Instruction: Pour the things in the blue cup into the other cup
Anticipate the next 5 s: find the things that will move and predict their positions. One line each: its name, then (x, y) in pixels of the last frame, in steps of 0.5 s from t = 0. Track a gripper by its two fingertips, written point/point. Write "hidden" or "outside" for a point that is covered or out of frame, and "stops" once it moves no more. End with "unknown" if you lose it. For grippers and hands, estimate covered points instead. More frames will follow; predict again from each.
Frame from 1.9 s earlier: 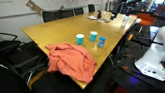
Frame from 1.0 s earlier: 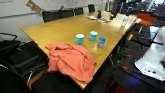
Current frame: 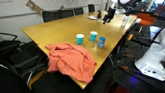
blue plastic cup: (94, 36) (94, 36) (94, 36) (94, 36) (94, 36) (94, 36) (94, 36) (92, 35) (89, 30) (86, 27) (84, 27)
gripper: (108, 22)/(104, 24) (106, 27)/(102, 28) (106, 28)/(101, 29) (103, 30)/(99, 31) (101, 31)/(96, 32) (99, 32)/(95, 33) (96, 33)/(95, 34) (94, 33)/(94, 33) (92, 28)/(92, 28) (88, 24)/(87, 24) (86, 24)/(86, 25)

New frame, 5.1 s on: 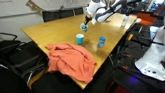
blue plastic cup: (84, 27) (84, 27) (83, 27) (82, 27) (81, 27) (81, 27) (82, 28) (82, 28) (82, 28) (82, 27) (81, 27)
gripper: (86, 25)/(85, 25) (85, 26)/(85, 26) (84, 25)/(84, 25) (82, 24)/(82, 24) (81, 23)/(81, 24) (81, 24)/(81, 24) (82, 25)/(81, 26) (82, 26)/(82, 26) (82, 26)/(82, 27) (81, 27)/(81, 27) (80, 26)/(80, 26)

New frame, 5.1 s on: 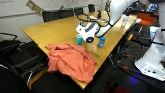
blue plastic cup: (81, 26) (80, 25) (80, 25) (80, 24) (82, 22) (85, 20) (87, 21) (89, 24) (90, 26) (87, 26) (86, 26)
gripper: (80, 25)/(80, 26) (79, 25)/(79, 25) (79, 24)/(79, 25) (79, 24)/(79, 24) (79, 24)/(79, 24) (82, 21)/(83, 21) (89, 15)/(89, 15) (92, 18)/(91, 18) (92, 23)/(92, 24) (90, 24)/(89, 24) (89, 23)/(89, 23)

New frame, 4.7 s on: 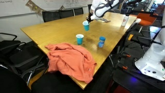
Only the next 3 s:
blue plastic cup: (86, 25) (86, 26) (87, 28) (87, 30) (88, 32) stops
gripper: (89, 23)/(89, 23) (89, 24)/(89, 24) (90, 26)/(90, 26) (90, 28)/(90, 28) (91, 30)/(91, 30) (92, 31)/(90, 30) (93, 22)/(88, 21)

